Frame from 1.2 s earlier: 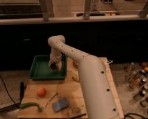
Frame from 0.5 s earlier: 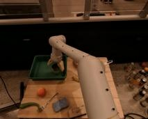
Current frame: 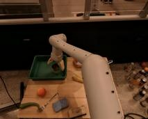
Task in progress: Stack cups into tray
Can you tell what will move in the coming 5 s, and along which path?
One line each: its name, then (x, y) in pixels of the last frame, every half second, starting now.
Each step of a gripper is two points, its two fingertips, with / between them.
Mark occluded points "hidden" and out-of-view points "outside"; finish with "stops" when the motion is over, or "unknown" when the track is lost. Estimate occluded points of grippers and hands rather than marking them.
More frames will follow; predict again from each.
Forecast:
robot's right gripper: (62, 71)/(49, 66) (63, 68)/(50, 62) (63, 67)/(50, 61) stops

